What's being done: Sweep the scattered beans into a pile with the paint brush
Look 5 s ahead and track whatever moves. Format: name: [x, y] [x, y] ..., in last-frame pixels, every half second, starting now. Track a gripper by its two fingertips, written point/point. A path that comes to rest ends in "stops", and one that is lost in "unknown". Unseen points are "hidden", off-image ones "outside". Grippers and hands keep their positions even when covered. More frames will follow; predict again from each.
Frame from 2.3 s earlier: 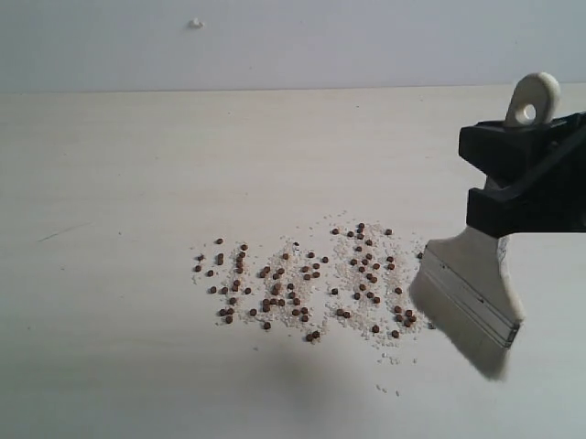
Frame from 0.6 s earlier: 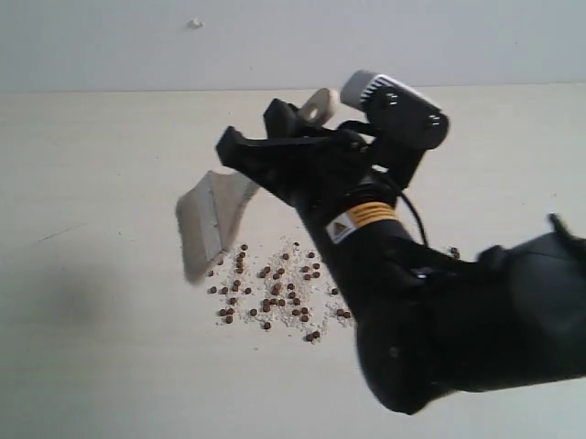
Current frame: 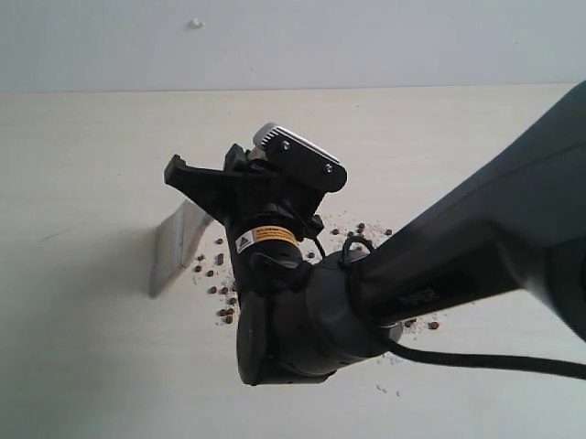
wooden paint brush: [201, 225] [256, 228] [288, 229] [279, 187] [234, 254] [294, 256] [311, 225] [311, 259] [315, 269] [322, 251] [335, 237]
brown beans and white grains: [330, 284] [335, 284] [339, 284] [339, 284] [340, 284] [361, 284] [366, 284] [367, 284] [371, 284] [375, 284] [380, 283]
robot's right gripper: [232, 151]/[240, 154] [278, 147]/[287, 148] [310, 138]/[320, 139] [285, 87]/[295, 88] [232, 172]/[241, 174] [308, 168]/[318, 168] [315, 137]/[325, 137] [318, 164]/[326, 166] [357, 195]/[366, 196] [351, 180]/[361, 180] [327, 128]/[335, 130]

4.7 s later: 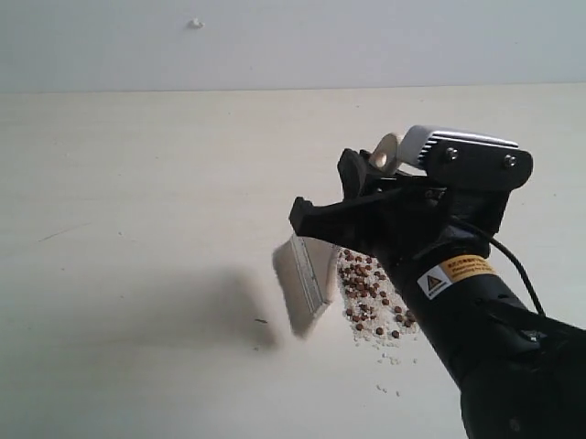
wooden paint brush: [325, 244] [341, 233] [352, 212] [412, 173] [524, 187] [530, 218] [512, 241] [471, 244] [417, 233] [412, 214] [431, 239]
robot's right gripper: [340, 160]/[349, 160] [329, 144]/[338, 146] [382, 145]/[390, 147] [400, 69]/[409, 71] [538, 78]/[552, 77] [543, 123]/[556, 123] [514, 150]/[526, 148] [460, 165]/[471, 164] [395, 152]/[404, 152] [414, 126]/[424, 125] [502, 153]/[514, 153]

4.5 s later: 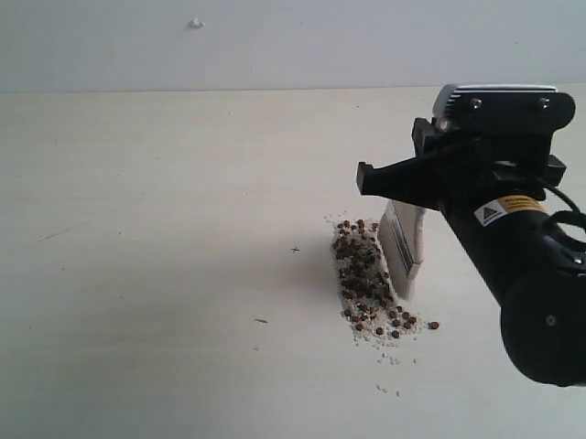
wooden paint brush: [412, 214] [431, 239] [450, 265] [440, 262] [432, 250] [457, 220] [462, 168] [420, 178] [396, 172] [450, 121] [490, 148]
brown beans and white grains: [369, 282] [367, 282] [366, 282] [361, 282] [357, 282] stops
robot's right gripper: [414, 126]/[424, 125] [502, 153]/[514, 153] [471, 183]/[480, 185] [440, 177]/[449, 180] [446, 164]/[456, 166] [481, 135]/[492, 136] [453, 79]/[462, 78] [398, 109]/[406, 109] [386, 106]/[393, 106] [465, 14]/[476, 13] [480, 44]/[490, 40]

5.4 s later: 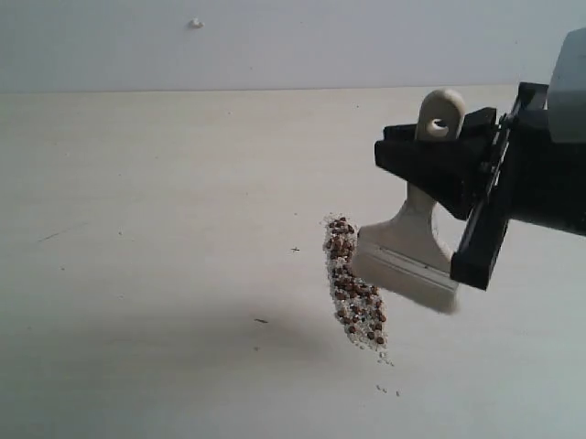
wooden paint brush: [417, 221] [394, 302] [386, 329] [367, 303] [356, 269] [355, 225] [355, 183] [355, 155] [355, 128] [345, 139] [346, 165]
robot's right gripper: [371, 148]/[376, 139] [337, 246]/[338, 234] [333, 306]/[332, 294] [307, 241]/[306, 233] [300, 213]/[300, 207] [301, 171]/[301, 164] [299, 79]/[301, 71] [342, 43]/[344, 37] [330, 56]/[332, 52] [310, 87]/[311, 83] [304, 102]/[306, 100]

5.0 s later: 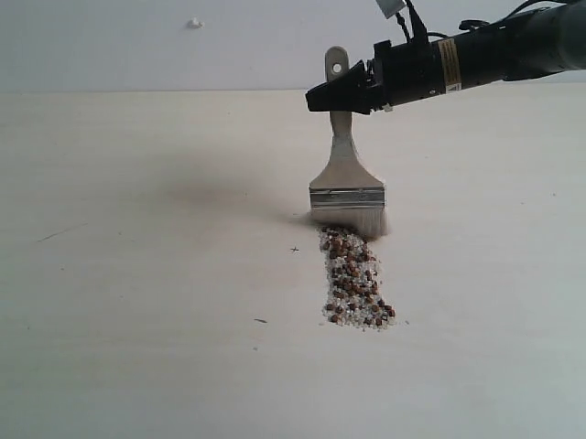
wooden paint brush: [346, 165] [344, 166] [347, 147] [359, 126] [391, 130] [390, 166] [391, 182] [390, 171] [381, 170] [350, 163] [328, 162]
robot's right gripper: [304, 102]/[306, 100] [304, 104]/[305, 103] [304, 81]/[306, 79] [334, 64]/[336, 61] [370, 58]/[372, 55] [365, 92]/[367, 90] [362, 115]/[364, 114] [366, 90]/[368, 88] [391, 61]/[395, 58] [358, 77]/[364, 78] [359, 77]/[366, 79]

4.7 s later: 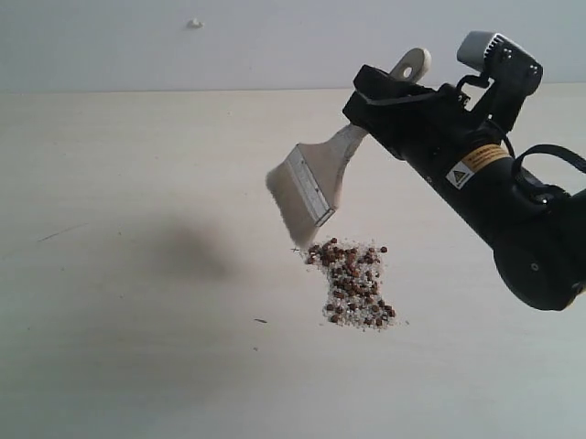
wooden paint brush: [331, 159] [326, 164] [320, 186] [325, 194] [336, 181] [347, 168] [379, 166] [390, 198] [391, 219] [370, 246] [361, 282]
robot's right gripper: [356, 74]/[363, 76] [354, 93]/[360, 95] [351, 97]/[359, 100] [356, 142]/[364, 145] [383, 141]/[392, 144] [331, 86]/[340, 86] [357, 86]/[364, 83] [355, 159]/[358, 152] [355, 134]/[358, 128] [329, 171]/[330, 164] [304, 236]/[303, 228]

